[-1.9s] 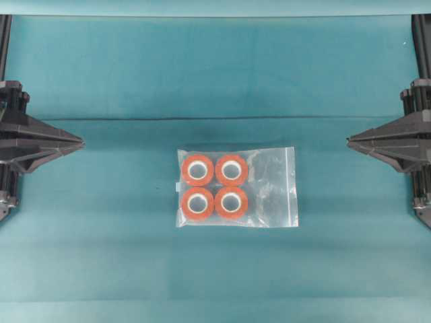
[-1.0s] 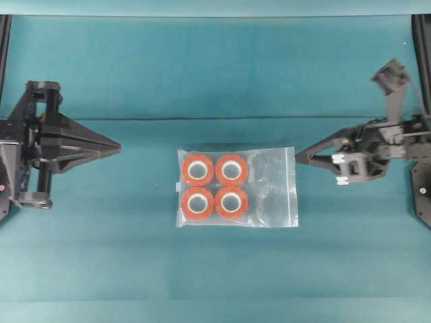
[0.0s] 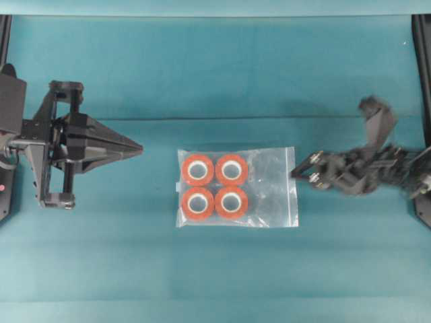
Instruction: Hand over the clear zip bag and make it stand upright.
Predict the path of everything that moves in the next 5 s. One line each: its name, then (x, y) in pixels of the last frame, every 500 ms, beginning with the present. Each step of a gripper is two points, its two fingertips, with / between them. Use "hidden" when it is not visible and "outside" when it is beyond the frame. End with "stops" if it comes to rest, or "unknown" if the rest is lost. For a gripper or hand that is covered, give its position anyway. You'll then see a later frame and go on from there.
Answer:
clear zip bag with orange tape rolls: (237, 188) (237, 188) (237, 188) (234, 188) (232, 188) (231, 187) (227, 181) (228, 165) (228, 163) (228, 166) (224, 174)
robot's left gripper: (143, 149)/(143, 149) (139, 141)/(139, 141) (136, 138)/(136, 138) (135, 138)/(135, 138) (135, 139)/(135, 139) (134, 141)/(134, 141) (126, 139)/(126, 139) (115, 139)/(115, 139) (100, 123)/(100, 123) (98, 121)/(98, 121) (111, 122)/(111, 122)
robot's right gripper: (291, 171)/(315, 176) (265, 180)/(285, 186) (259, 181)/(280, 187) (268, 178)/(272, 180) (267, 179)/(269, 180) (263, 186)/(264, 187) (254, 174)/(256, 173) (221, 147)/(223, 145) (212, 150)/(213, 148) (217, 152)/(218, 149) (219, 159)/(220, 156)

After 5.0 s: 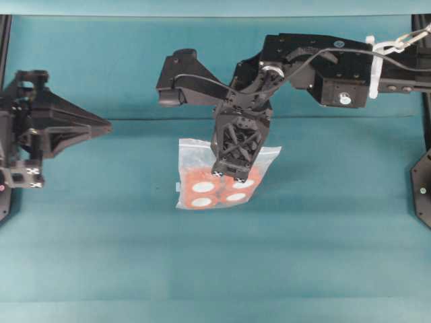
clear zip bag with orange tape rolls: (224, 174) (229, 163) (226, 162) (225, 166) (225, 168) stops
robot's left gripper: (111, 122)/(111, 122) (116, 127)/(116, 127) (119, 130)/(119, 130) (118, 133)/(118, 133) (117, 131)/(117, 131) (118, 120)/(120, 155) (128, 136)/(127, 180) (159, 161)/(159, 203) (187, 167)/(189, 206) (207, 154)/(211, 192) (215, 166)/(219, 203)
robot's right gripper: (219, 159)/(220, 156) (221, 150)/(221, 147) (221, 157)/(221, 154) (220, 164)/(221, 160) (217, 161)/(218, 158) stops

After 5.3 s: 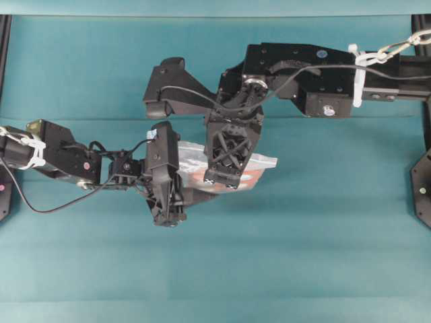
robot's left gripper: (222, 171)/(224, 197) (219, 179)/(220, 190) (219, 178)/(219, 189) (217, 179)/(218, 190) (217, 179)/(218, 190) (216, 179)/(217, 190) (216, 180)/(217, 191) stops
robot's right gripper: (217, 162)/(218, 159) (217, 162)/(218, 159) (217, 162)/(217, 159) (213, 177)/(220, 149) (204, 175)/(212, 134) (181, 178)/(183, 130) (189, 178)/(190, 128) (207, 177)/(208, 128) (226, 175)/(226, 125) (232, 173)/(233, 122) (229, 180)/(230, 130)

